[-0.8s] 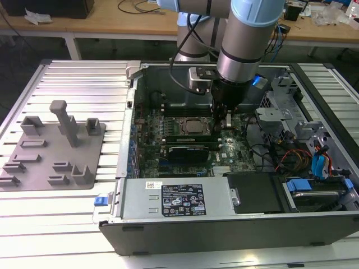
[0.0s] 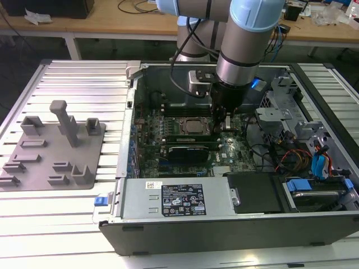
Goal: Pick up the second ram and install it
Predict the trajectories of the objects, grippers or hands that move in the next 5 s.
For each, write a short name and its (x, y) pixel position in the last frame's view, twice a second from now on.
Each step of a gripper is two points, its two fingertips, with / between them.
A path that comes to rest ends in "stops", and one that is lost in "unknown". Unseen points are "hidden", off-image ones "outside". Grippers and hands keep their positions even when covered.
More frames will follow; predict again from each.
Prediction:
gripper: (213, 138)/(213, 138) (214, 136)/(214, 136) (206, 136)/(206, 136) (191, 136)/(191, 136) (182, 137)/(182, 137) (181, 137)/(181, 137) (180, 138)/(180, 138) (180, 139)/(180, 139) (180, 138)/(180, 138) (180, 134)/(180, 134) (183, 132)/(183, 132)

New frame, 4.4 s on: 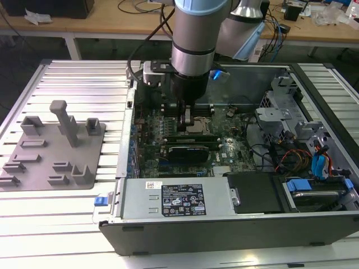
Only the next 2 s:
gripper: (180, 135)/(180, 135) (181, 132)/(181, 132) (189, 131)/(189, 131) (196, 131)/(196, 131) (197, 131)/(197, 131)

